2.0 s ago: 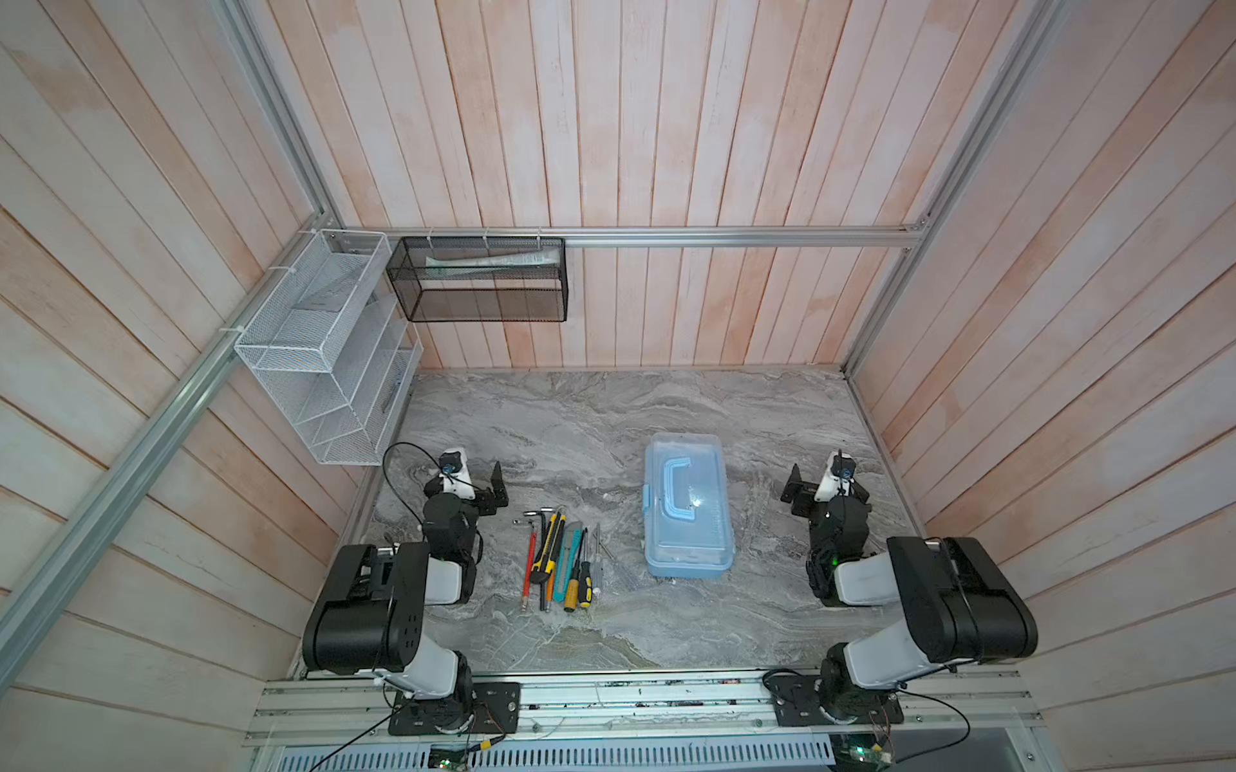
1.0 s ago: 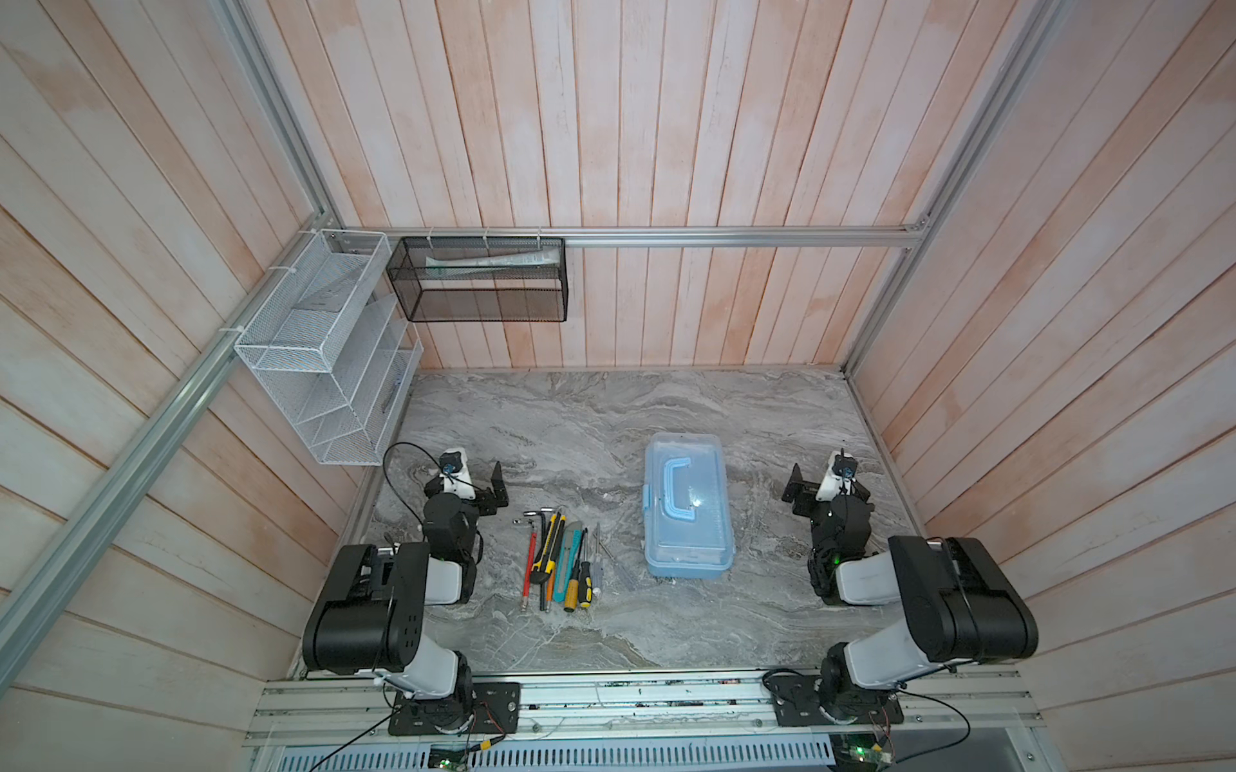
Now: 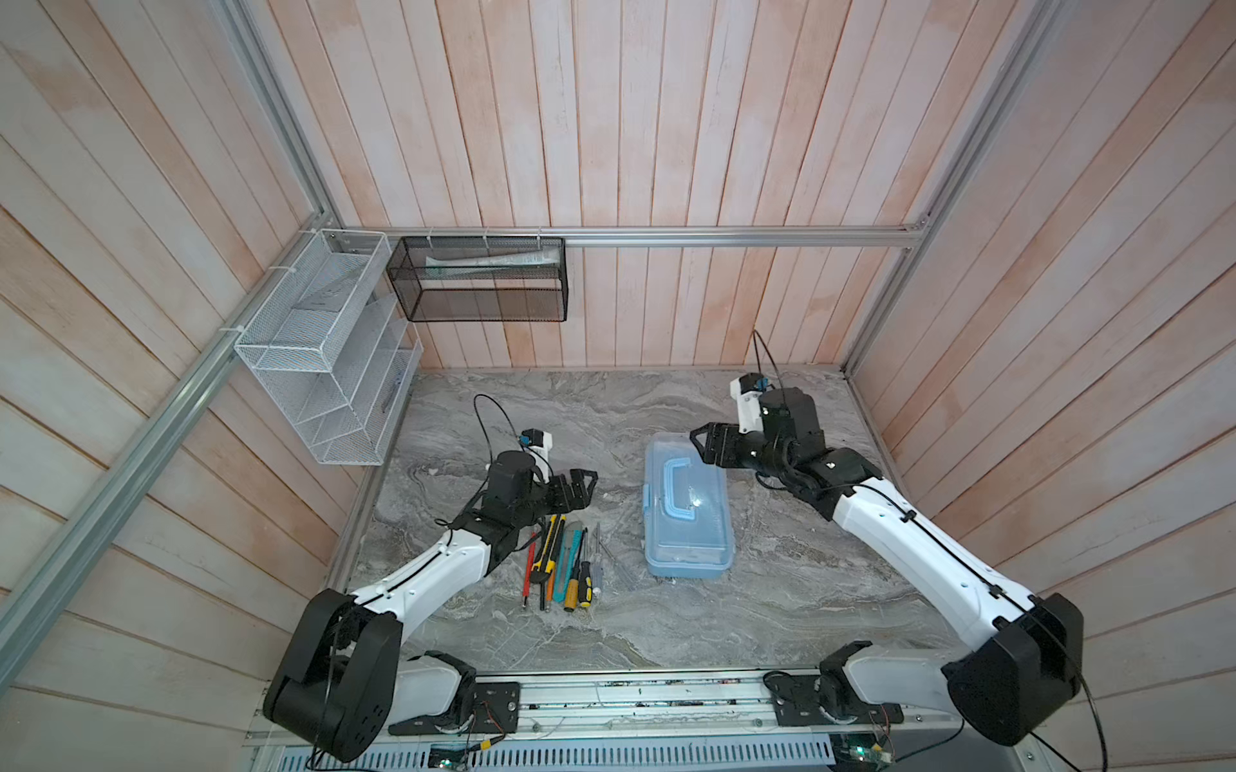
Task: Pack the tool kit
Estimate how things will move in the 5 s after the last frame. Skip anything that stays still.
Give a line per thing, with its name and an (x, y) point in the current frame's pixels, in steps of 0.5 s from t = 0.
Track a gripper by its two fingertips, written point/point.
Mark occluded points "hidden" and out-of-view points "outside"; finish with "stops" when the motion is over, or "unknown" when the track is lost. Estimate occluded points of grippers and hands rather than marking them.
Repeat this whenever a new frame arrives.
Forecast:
robot's left gripper: (558, 481)/(596, 476) (595, 511)/(632, 507) (604, 512)/(640, 508) (612, 507)/(647, 504) (605, 496)/(643, 494) (609, 496)/(647, 494) (611, 496)/(649, 494) (612, 498)/(649, 495) (599, 514)/(637, 514) (583, 511)/(623, 511) (582, 512)/(622, 512)
robot's right gripper: (693, 435)/(723, 436) (662, 471)/(687, 478) (653, 476)/(677, 484) (644, 470)/(667, 479) (644, 469)/(658, 477) (666, 481)/(673, 489) (689, 461)/(700, 466) (670, 475)/(695, 475) (672, 487)/(698, 488) (680, 490)/(696, 491) (695, 497)/(712, 497)

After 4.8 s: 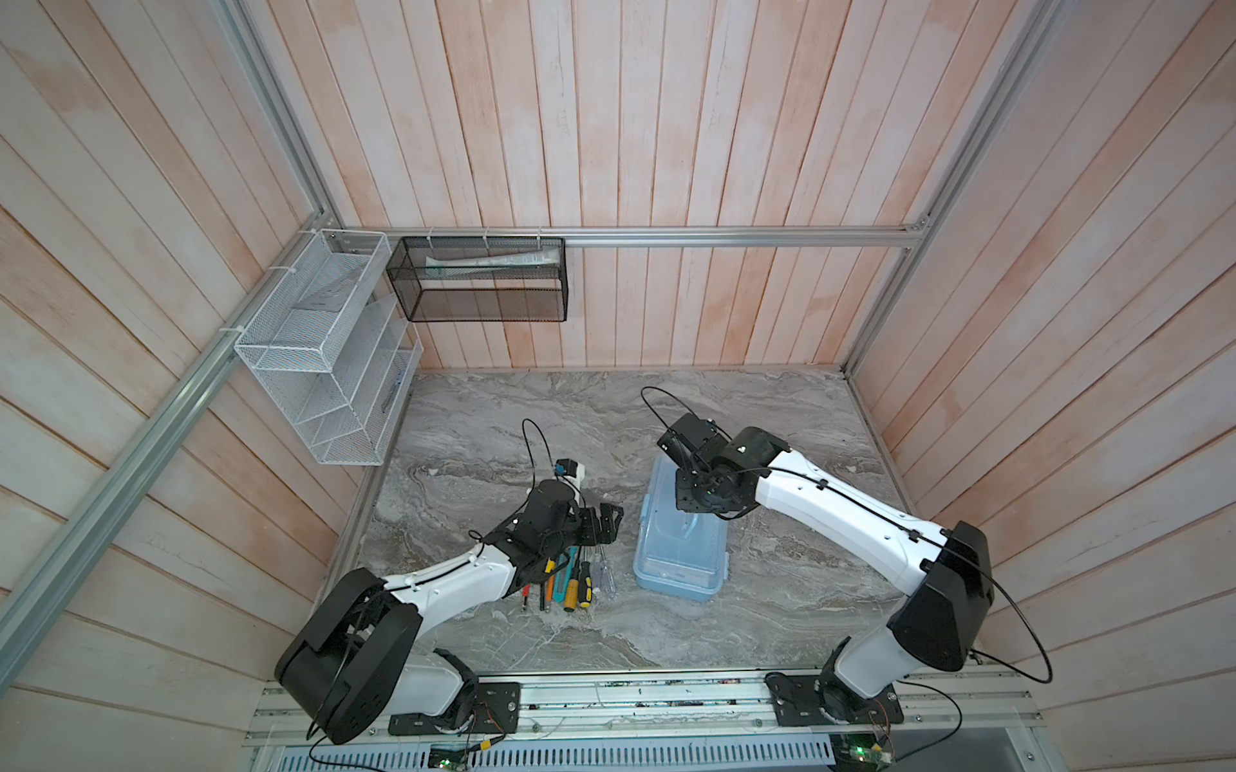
blue toolbox with clear lid: (682, 523) (682, 523) (684, 523) (686, 522) (689, 520) (691, 517) (698, 514) (717, 512) (720, 516) (711, 519) (709, 519)
robot's left gripper: (582, 512)/(622, 512) (583, 513)/(623, 512) (585, 512)/(624, 509) (570, 509)/(606, 500) (568, 504)/(602, 495) (571, 502)/(605, 493) (617, 482)/(654, 473) (655, 483)/(696, 476) (667, 472)/(709, 466) (680, 490)/(727, 483) (677, 496)/(725, 488)
robot's right gripper: (693, 498)/(704, 498) (696, 503)/(714, 506) (687, 498)/(699, 501) (690, 498)/(692, 498) (661, 490)/(663, 490) (671, 494)/(672, 495) (722, 498)/(724, 499) (754, 500)/(756, 501) (753, 511)/(755, 512) (740, 508)/(742, 509) (739, 507)/(741, 507)

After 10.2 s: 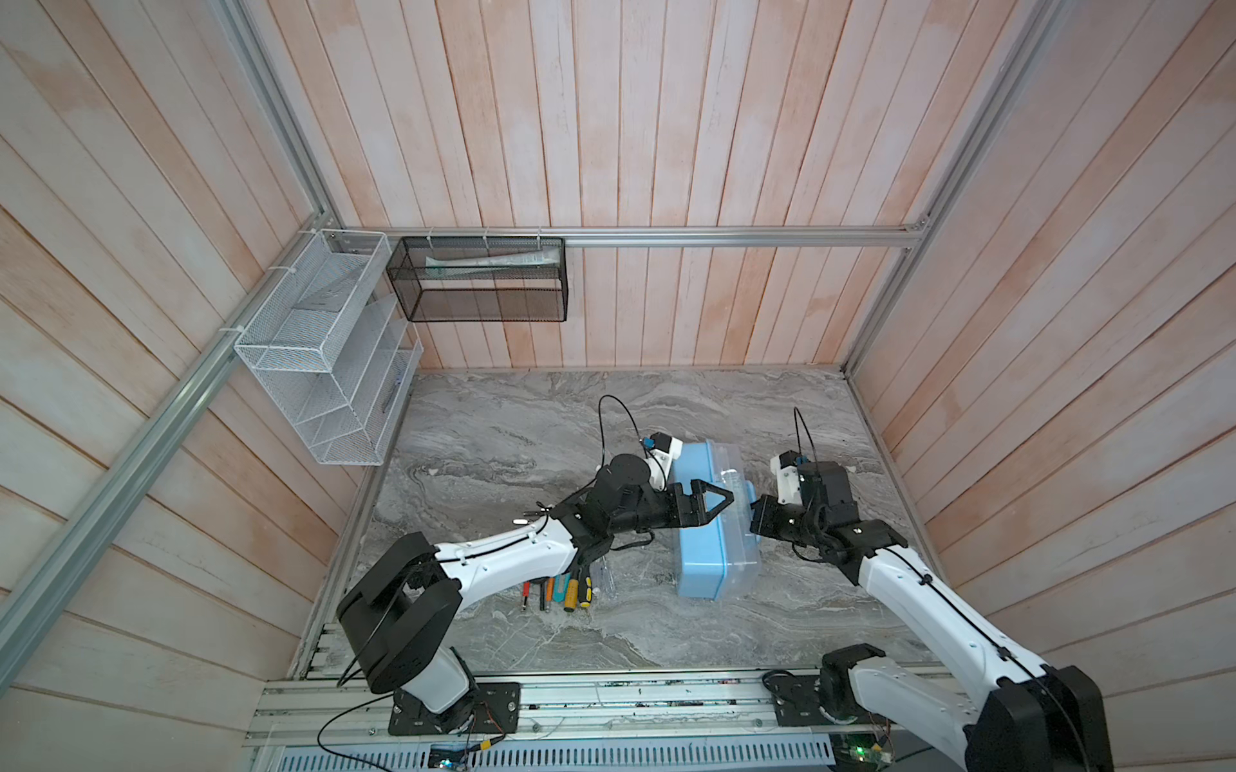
robot's left gripper: (701, 502)/(733, 498) (711, 491)/(739, 488) (675, 466)/(716, 452) (687, 502)/(737, 493) (686, 504)/(736, 496) (687, 504)/(730, 494) (690, 498)/(719, 486) (696, 493)/(719, 480) (686, 485)/(713, 475) (629, 479)/(661, 471) (621, 505)/(657, 496)
robot's right gripper: (743, 510)/(745, 510) (742, 511)/(744, 511) (741, 510)/(743, 511) (739, 509)/(741, 509) (739, 508)/(740, 509) (737, 506)/(739, 506) (738, 505)/(740, 505) (736, 507)/(738, 507) (735, 504)/(737, 504) (730, 489)/(732, 489) (722, 492)/(724, 492)

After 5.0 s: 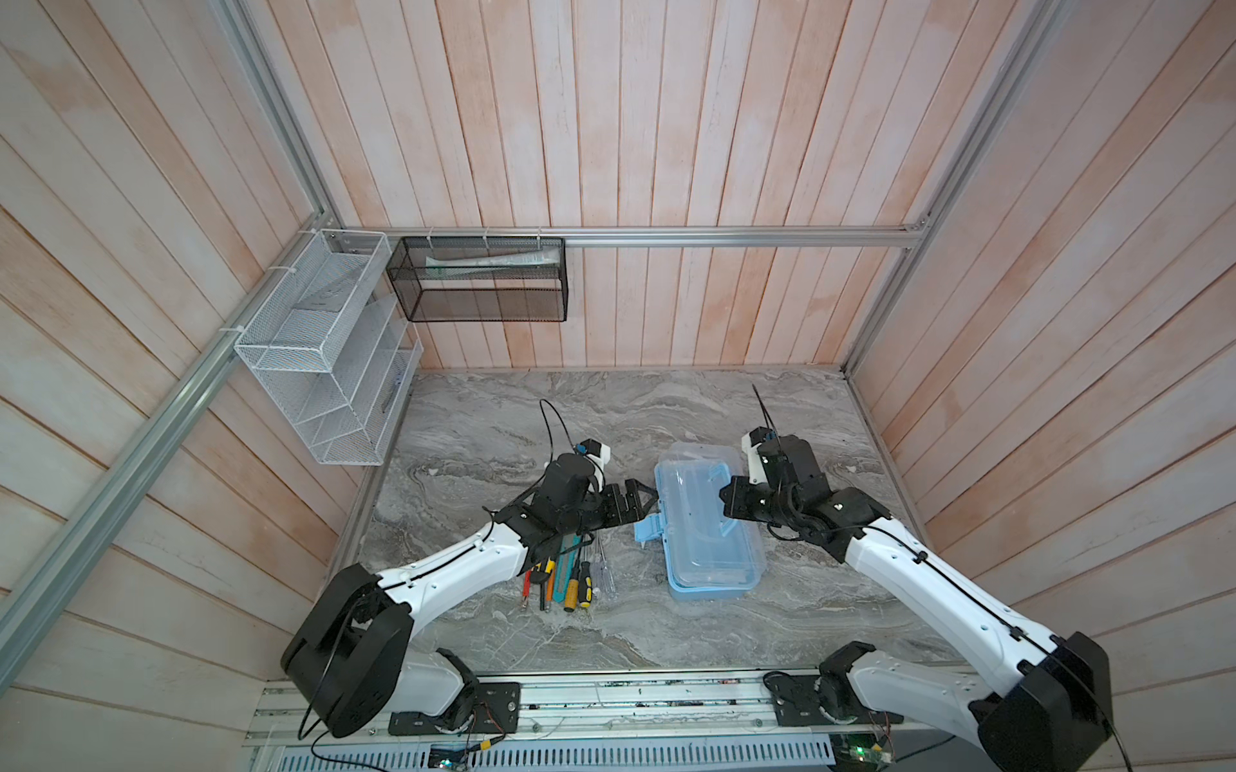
blue toolbox with clear lid: (709, 521) (706, 521) (702, 521) (702, 521) (704, 520) (709, 518) (718, 514) (727, 513) (733, 521) stops
robot's left gripper: (621, 505)/(657, 496) (617, 523)/(656, 514) (623, 523)/(655, 516) (628, 523)/(653, 517) (633, 523)/(656, 519) (633, 520)/(655, 515) (631, 518)/(652, 513) (634, 522)/(654, 517) (638, 530)/(658, 526) (633, 522)/(666, 518) (519, 483)/(567, 476)
robot's right gripper: (722, 492)/(724, 492) (729, 492)/(731, 493) (723, 491)/(725, 492) (723, 491)/(725, 492) (722, 492)/(724, 492) (755, 483)/(756, 484) (785, 489)/(787, 490) (799, 486)/(806, 489) (818, 469)/(825, 471) (783, 472)/(790, 473) (667, 527)/(675, 526)

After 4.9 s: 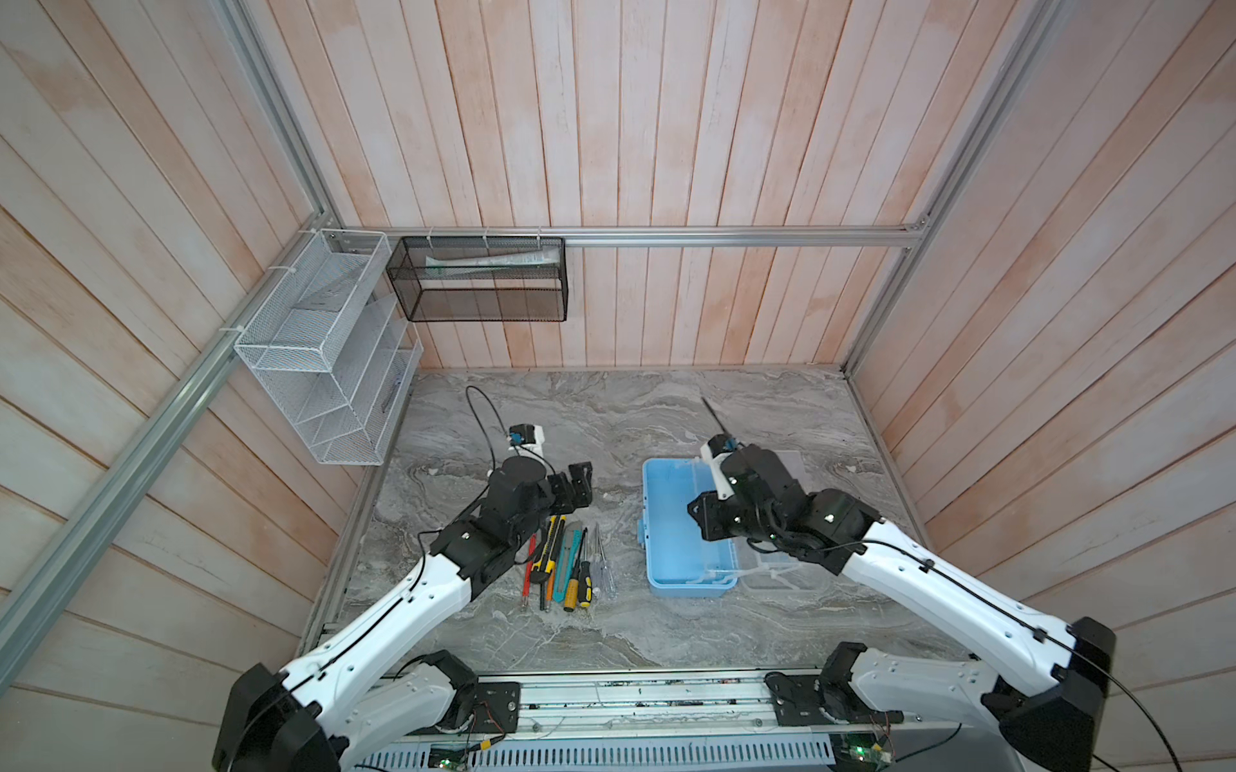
small thin screwdriver: (595, 565) hidden hidden hidden hidden hidden (616, 529) (676, 505) (739, 510) (751, 525) (751, 527)
robot's left gripper: (545, 473)/(591, 468) (458, 517)/(508, 503) stops
robot's right gripper: (689, 508)/(696, 507) (610, 564)/(622, 559) (597, 567)/(610, 562) (605, 572)/(617, 566) (604, 576)/(615, 571) (607, 572)/(612, 570) (609, 548)/(614, 546) (674, 484)/(679, 483) (755, 498)/(761, 498) (755, 511)/(760, 510) (739, 490)/(755, 489)

